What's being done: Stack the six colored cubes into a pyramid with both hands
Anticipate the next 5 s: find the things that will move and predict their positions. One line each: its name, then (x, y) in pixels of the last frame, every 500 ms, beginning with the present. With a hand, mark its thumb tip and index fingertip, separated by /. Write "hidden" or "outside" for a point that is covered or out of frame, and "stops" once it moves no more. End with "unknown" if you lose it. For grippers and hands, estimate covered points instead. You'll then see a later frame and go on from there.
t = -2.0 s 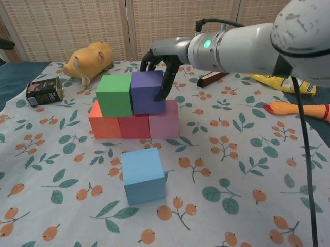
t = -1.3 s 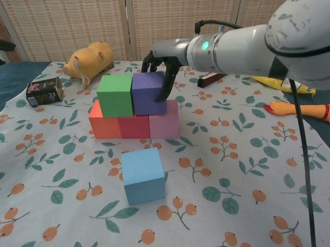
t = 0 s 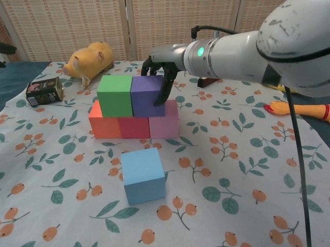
left robot hand: (0, 102)/(16, 49) (0, 103)/(19, 49) (18, 106)/(39, 61) (35, 111)/(61, 78) (54, 120)/(81, 87) (66, 122)/(93, 90) (71, 122)/(97, 89) (71, 122)/(97, 89) (57, 126)/(84, 94) (44, 143)/(70, 111) (51, 149)/(77, 118)
right robot hand: (155, 105)/(143, 77) (155, 104)/(138, 67) (174, 87)/(157, 50) (193, 72)/(177, 36) (179, 96)/(164, 63) (174, 103)/(160, 71) (172, 105)/(158, 73) (177, 103)/(162, 71) (192, 101)/(177, 69) (205, 115)/(189, 83) (197, 124)/(182, 93)

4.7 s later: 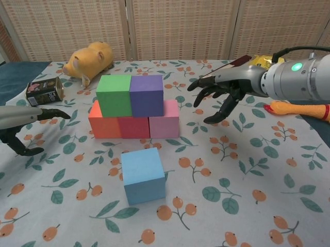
light blue cube: (144, 176) (144, 176) (144, 176) (144, 176) (144, 176) (144, 176) (144, 176) (144, 176) (142, 172) (142, 128) (140, 57)
left robot hand: (44, 150)/(70, 118) (56, 149)/(82, 118) (66, 149)/(90, 117) (63, 145)/(87, 112) (42, 131)/(66, 98) (14, 119)/(36, 82) (1, 120)/(23, 81) (0, 121)/(20, 82) (0, 121)/(18, 82) (0, 121)/(19, 81) (2, 120)/(24, 80)
right robot hand: (204, 121)/(188, 90) (193, 126)/(178, 95) (184, 130)/(170, 98) (186, 126)/(173, 94) (202, 115)/(182, 79) (212, 134)/(177, 85) (191, 180)/(145, 121) (172, 187)/(132, 133) (158, 187)/(125, 140) (158, 142)/(132, 100) (155, 68)/(134, 29)

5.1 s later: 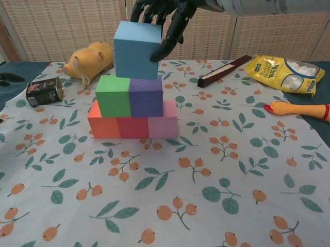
light blue cube: (137, 50) (125, 56) (125, 66) stops
left robot hand: (3, 120)/(25, 80) (3, 123)/(25, 84) (5, 126)/(26, 86) (5, 127)/(26, 88) (5, 128)/(26, 89) (5, 129)/(27, 90) (6, 130)/(28, 91) (7, 131)/(28, 91) stops
right robot hand: (151, 60)/(133, 25) (137, 61)/(121, 34) (137, 71)/(121, 45) (137, 72)/(121, 46) (136, 72)/(121, 47) (135, 73)/(120, 47) (135, 73)/(121, 47) (136, 74)/(121, 48) (136, 72)/(118, 38) (135, 72)/(116, 36) (136, 74)/(115, 38)

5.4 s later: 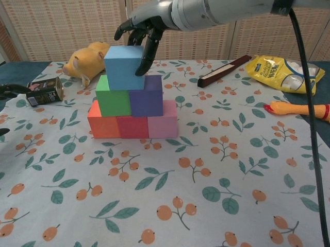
left robot hand: (10, 130)/(31, 91) (10, 128)/(32, 90) (25, 127)/(48, 89) (33, 137)/(57, 101) (42, 149)/(66, 116) (56, 152)/(79, 121) (64, 151)/(87, 120) (70, 151)/(89, 119) (72, 151)/(90, 118) (72, 149)/(90, 117) (55, 139)/(78, 108)
right robot hand: (137, 75)/(115, 40) (140, 72)/(118, 35) (194, 64)/(176, 36) (207, 73)/(197, 61) (198, 90)/(194, 91) (186, 105)/(183, 104) (178, 110)/(176, 107) (177, 112)/(175, 107) (177, 111)/(175, 107) (180, 108)/(178, 104) (192, 92)/(187, 91)

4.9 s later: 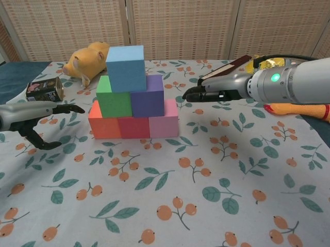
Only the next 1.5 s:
left robot hand: (61, 143)/(85, 112) (32, 125)/(53, 91) outside outside
right robot hand: (187, 99)/(183, 98) (213, 62)/(206, 65) (295, 32)/(278, 28) outside

